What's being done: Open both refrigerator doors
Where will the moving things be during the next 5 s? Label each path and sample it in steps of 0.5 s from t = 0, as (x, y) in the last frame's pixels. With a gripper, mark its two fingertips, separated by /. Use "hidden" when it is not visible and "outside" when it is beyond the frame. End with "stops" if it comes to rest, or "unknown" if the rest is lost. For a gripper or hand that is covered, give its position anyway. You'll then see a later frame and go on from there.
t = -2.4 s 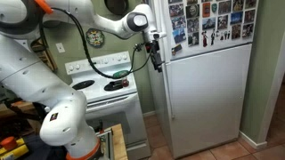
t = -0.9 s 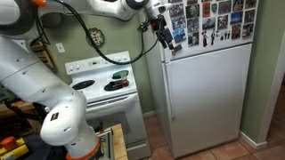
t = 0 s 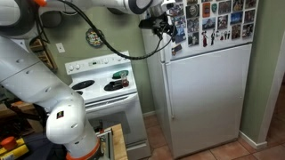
gripper: (174, 41)/(162, 40) (172, 40)/(158, 39) (171, 41)/(157, 40) (172, 41)/(158, 41) (174, 40)/(160, 40) (174, 40)/(162, 40) (168, 41)/(163, 41) (168, 41)/(164, 41) (169, 41)/(165, 41) (181, 39)/(176, 40) (193, 37)/(181, 38)

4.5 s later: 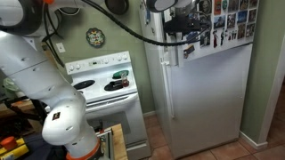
gripper: (182, 39)/(177, 40) (194, 37)/(181, 38) (201, 32)/(183, 36) (199, 29)/(181, 33) (201, 27)/(182, 31) (201, 19)/(180, 24) (200, 5)/(178, 11) outside outside (200, 3)/(176, 8) (195, 35)/(175, 37)

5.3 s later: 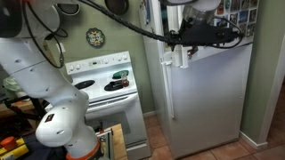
gripper: (192, 49)/(173, 51) (190, 56)/(172, 57) (190, 59)/(172, 60) (184, 76)/(168, 76) (172, 86)/(158, 87) (169, 90)/(156, 91) (172, 87)/(160, 88) (173, 86)/(161, 87) (173, 83)/(161, 85) (173, 81)/(162, 82) (172, 79)/(162, 81)

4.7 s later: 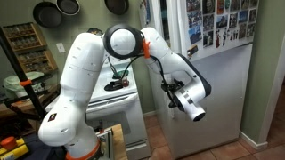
large white refrigerator door: (207, 99) (207, 99) (207, 99) (207, 99) (207, 99) (207, 99) (208, 99) (209, 101) (209, 102) stops
gripper: (173, 80)/(162, 82) (172, 79)/(162, 81) (170, 77)/(163, 79) (170, 77)/(166, 78) (170, 77)/(166, 78) (170, 77)/(166, 78) (171, 78)/(167, 79) (176, 82)/(172, 83) (179, 83)/(174, 84) (182, 84)/(177, 86) (184, 86)/(180, 87)

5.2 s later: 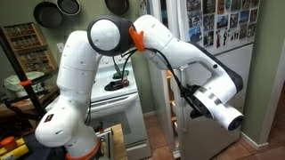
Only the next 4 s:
gripper: (185, 86)/(180, 87) (186, 87)/(181, 88) (189, 94)/(177, 98) (190, 94)/(176, 96) (190, 94)/(176, 97) (207, 88)/(190, 88) (211, 76)/(191, 73) (212, 61)/(189, 59) (220, 49)/(193, 49)

